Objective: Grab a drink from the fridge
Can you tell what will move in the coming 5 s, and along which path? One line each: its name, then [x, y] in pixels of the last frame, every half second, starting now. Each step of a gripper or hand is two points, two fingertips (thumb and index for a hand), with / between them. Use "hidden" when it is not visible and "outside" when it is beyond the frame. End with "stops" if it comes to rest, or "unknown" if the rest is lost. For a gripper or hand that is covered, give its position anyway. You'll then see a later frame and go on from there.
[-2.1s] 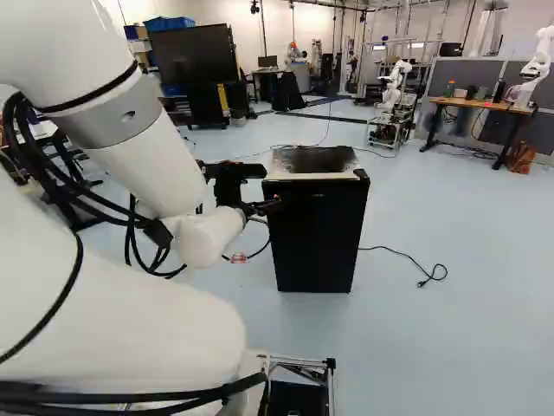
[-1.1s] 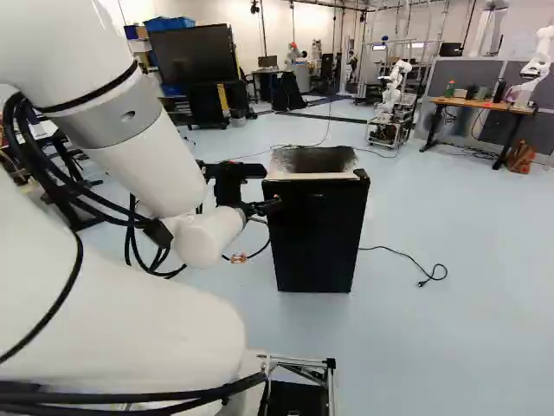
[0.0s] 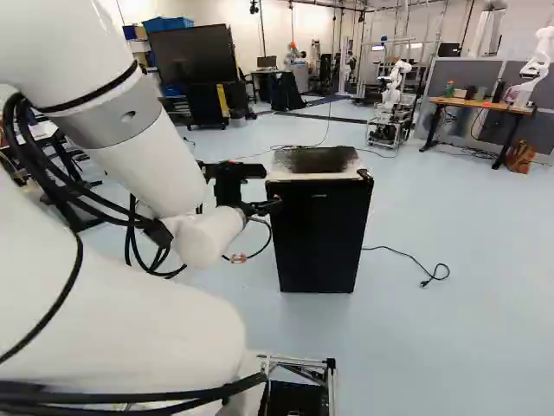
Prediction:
robot's right gripper: [239, 196]/[278, 197] [239, 196]/[278, 197] [238, 196]/[276, 197] [240, 187]/[276, 190] [245, 182]/[280, 188] [255, 184]/[286, 194] [267, 190]/[293, 203] [272, 190]/[294, 207] [268, 186]/[288, 203] [272, 185]/[291, 202] [273, 185]/[292, 203]

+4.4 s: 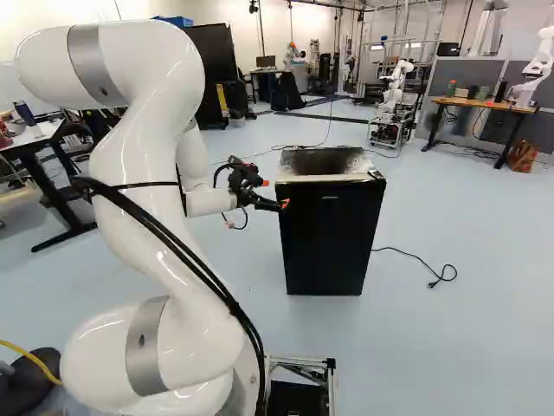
robot's right gripper: [271, 185]/[291, 202] [272, 185]/[292, 202] [274, 186]/[294, 203] [276, 186]/[295, 204] [278, 187]/[297, 205] [278, 189]/[298, 207] [276, 192]/[297, 210] [270, 196]/[292, 213] [262, 195]/[285, 212] [260, 192]/[282, 208] [263, 189]/[284, 206]

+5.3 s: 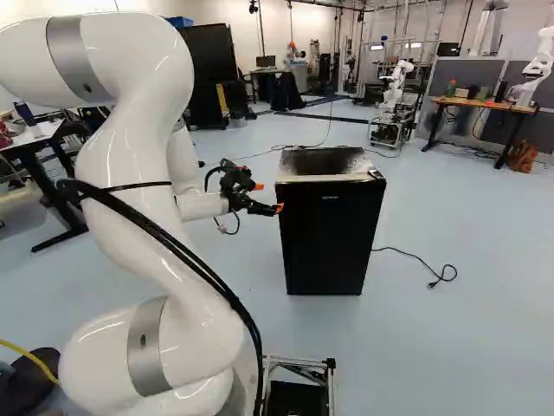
black mini fridge door: [328, 236] [328, 236] [328, 236] [328, 236] [328, 236] [329, 240] [332, 247] [335, 251] [336, 253] [339, 255] [342, 259]
robot's right gripper: [266, 188]/[286, 206] [270, 187]/[289, 206] [274, 186]/[292, 206] [276, 185]/[293, 205] [279, 185]/[296, 206] [282, 189]/[299, 210] [282, 196]/[301, 218] [285, 206]/[305, 229] [292, 217]/[312, 242] [300, 227]/[321, 256] [302, 229]/[323, 260]

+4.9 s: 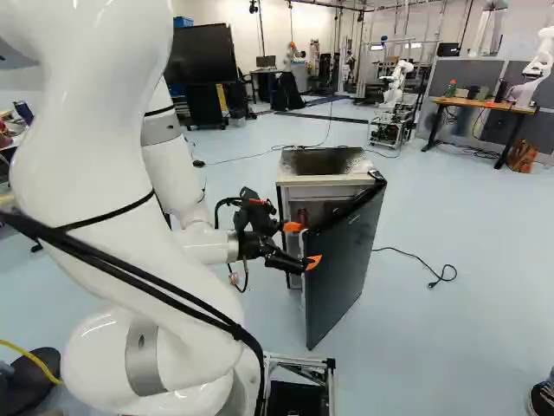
black mini fridge door: [341, 258] [345, 261] [345, 262] [347, 262] [353, 266] [358, 268] [363, 271] [371, 274] [382, 276] [392, 277] [399, 277]
human hand: outside outside outside outside outside outside outside outside outside [500, 259]/[508, 276] [499, 186]/[505, 194]
robot's right gripper: [302, 229]/[323, 260] [309, 226]/[329, 259] [321, 227]/[339, 262] [334, 234]/[348, 273] [346, 240]/[356, 281] [359, 238]/[366, 279] [371, 237]/[375, 279] [384, 236]/[386, 278] [397, 235]/[397, 278] [410, 235]/[408, 278] [419, 236]/[415, 278]

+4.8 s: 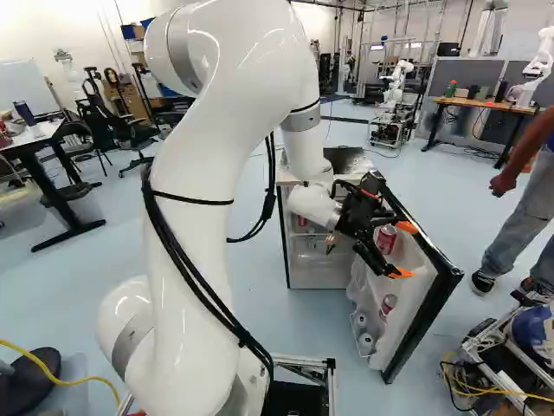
metal equipment cart with cables: [511, 364] [510, 363] [509, 362] [509, 362] [509, 362] [509, 362] [518, 364] [542, 375] hidden hidden hidden
human hand: [490, 187]/[495, 195] [512, 184]/[520, 193] [525, 182]/[535, 192] outside outside [538, 293]/[542, 300] outside outside outside outside outside
robot's right gripper: [417, 236]/[414, 278] [419, 236]/[415, 278] [419, 236]/[415, 278] [421, 235]/[417, 277] [424, 233]/[420, 275] [423, 234]/[419, 276] [404, 226]/[412, 267] [377, 215]/[398, 250] [348, 205]/[376, 231] [329, 195]/[361, 214] [310, 196]/[343, 208]

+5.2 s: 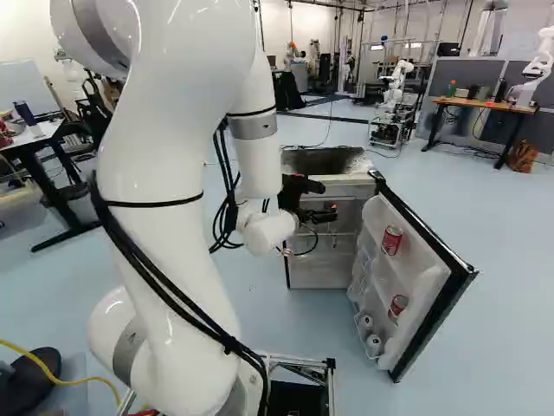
robot's right gripper: [303, 198]/[335, 208] [301, 206]/[333, 215] [302, 213]/[334, 222] [302, 219]/[333, 227] [303, 222]/[332, 231] [303, 226]/[331, 234] [303, 229]/[330, 237] [304, 232]/[330, 239] [305, 232]/[330, 239] [306, 229]/[331, 236] [307, 228]/[331, 235]

